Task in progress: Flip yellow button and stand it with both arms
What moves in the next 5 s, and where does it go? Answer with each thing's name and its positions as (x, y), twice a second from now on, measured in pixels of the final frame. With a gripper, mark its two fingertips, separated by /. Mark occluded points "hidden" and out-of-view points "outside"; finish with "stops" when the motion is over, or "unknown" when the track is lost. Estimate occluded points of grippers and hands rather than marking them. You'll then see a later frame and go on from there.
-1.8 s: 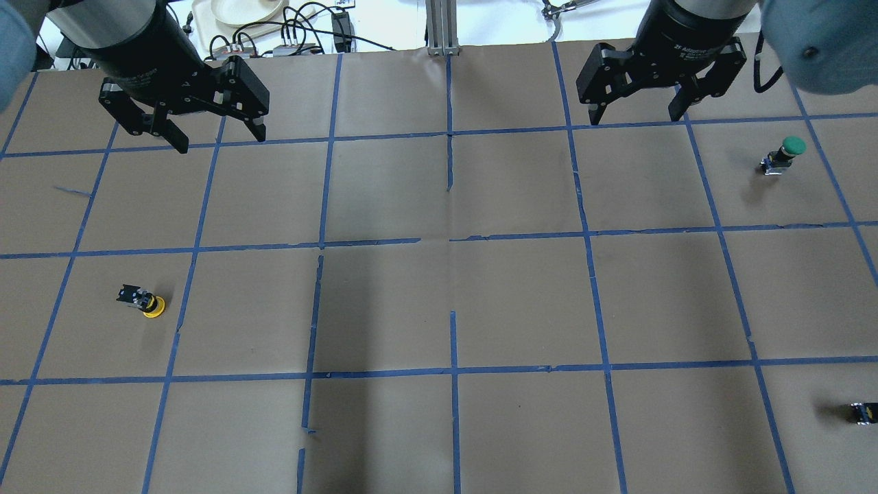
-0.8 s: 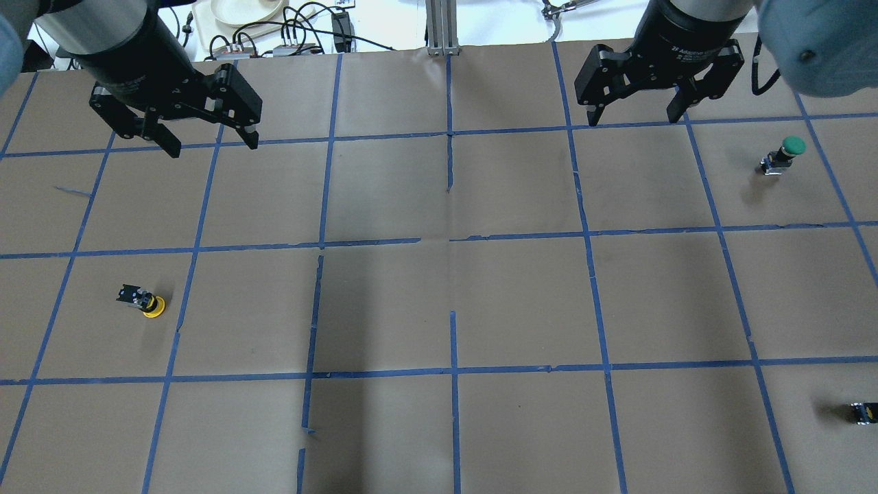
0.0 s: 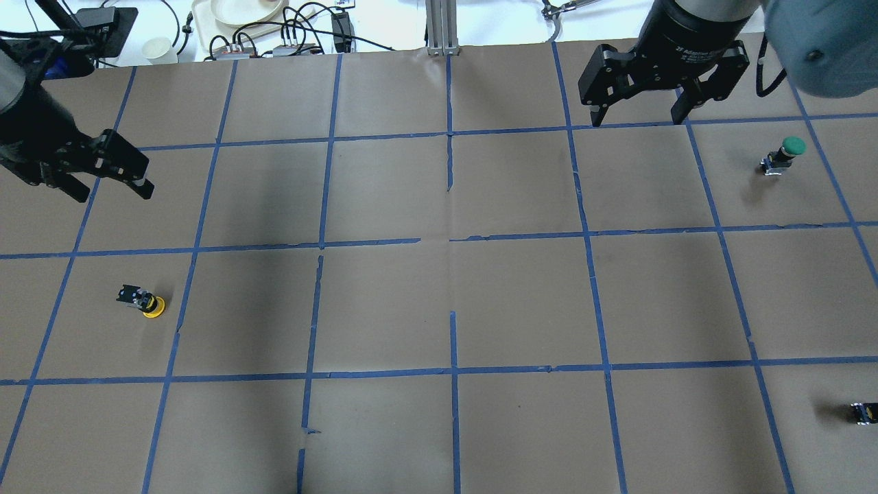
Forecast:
yellow push button: (141, 301) (141, 301) (141, 301) (141, 301) (141, 301) (141, 301) (141, 300) (144, 296) (178, 275) (237, 227) (302, 162)
robot's left gripper: (87, 203)/(144, 201) (75, 235)/(130, 240) (96, 267)/(147, 269) (102, 273)/(149, 276) (114, 288)/(159, 292) (124, 296)/(165, 300) (132, 297)/(153, 299) (130, 294)/(151, 296) (155, 281)/(174, 280) (214, 231)/(229, 222) (285, 165)/(291, 142)
robot's right gripper: (599, 120)/(674, 117) (601, 119)/(677, 116) (605, 118)/(682, 115) (604, 118)/(681, 115) (605, 118)/(681, 115) (605, 118)/(681, 115) (607, 118)/(684, 115) (607, 118)/(684, 116) (607, 117)/(684, 115) (637, 104)/(713, 117) (604, 94)/(661, 140)

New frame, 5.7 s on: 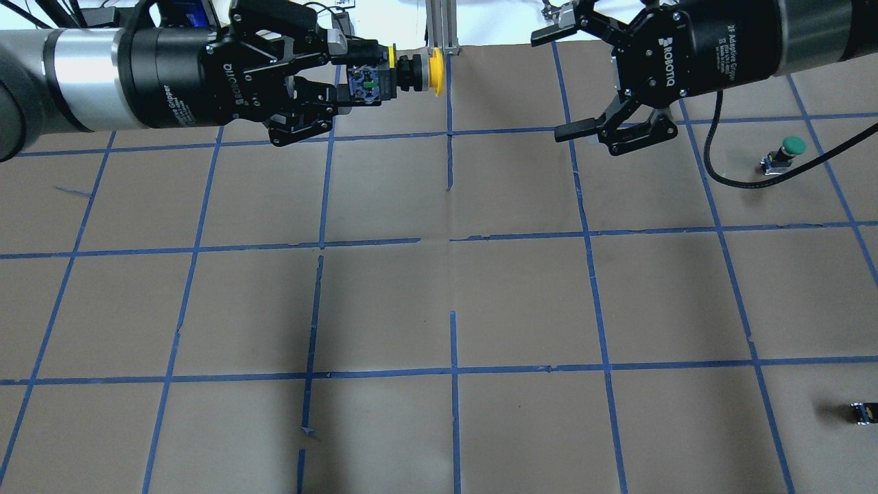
yellow push button: (391, 74) (401, 33) (416, 19) (416, 21) (416, 22) (416, 23) (416, 23) (417, 20) (416, 18) (432, 26) (527, 71)
robot's left gripper: (383, 92)/(381, 54) (392, 52)/(384, 8) (408, 37)/outside (410, 41)/outside (410, 42)/outside (410, 42)/outside (410, 42)/outside (411, 42)/outside (404, 70)/outside (401, 91)/outside (397, 111)/(390, 17)
robot's right gripper: (528, 48)/(553, 134) (506, 13)/(523, 110) outside/(484, 66) outside/(478, 47) outside/(474, 43) outside/(467, 52) outside/(450, 54) outside/(436, 28) outside/(436, 27) outside/(447, 40) (532, 30)/(547, 64)

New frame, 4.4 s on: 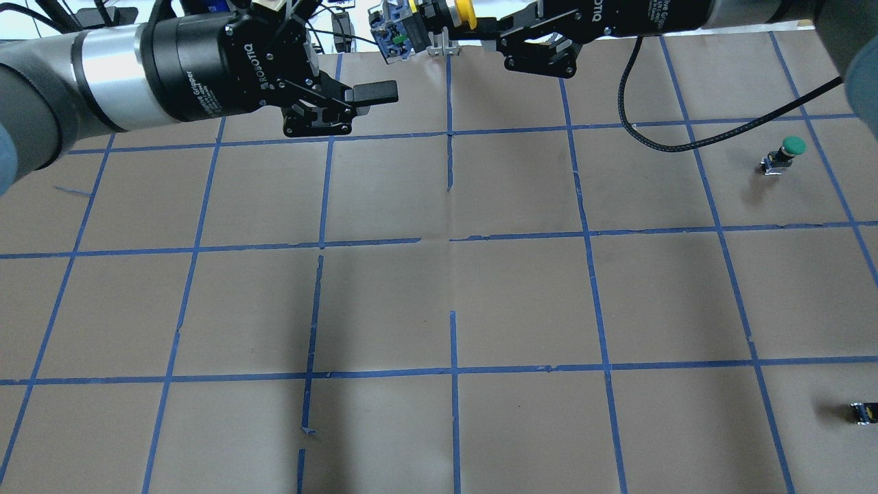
yellow push button: (420, 23) (511, 58) (627, 154) (719, 214) (795, 231) (823, 239) (832, 241) (827, 255) (823, 258) stops
robot's left gripper: (401, 85)/outside (398, 109)/(390, 16) (385, 134)/(393, 49) (345, 164)/(375, 107) (280, 171)/(328, 139) (213, 169)/(277, 155) (178, 162)/(247, 157) (165, 151)/(236, 147) (141, 149)/(215, 146) stops
robot's right gripper: outside/(441, 33) (516, 18)/(531, 55) (616, 125)/(641, 144) (715, 199)/(748, 207) (793, 216)/(825, 219) (830, 223)/(859, 226) (836, 228)/(862, 229) (830, 242)/(855, 243) (829, 242)/(859, 244) (843, 209)/outside (827, 134)/outside

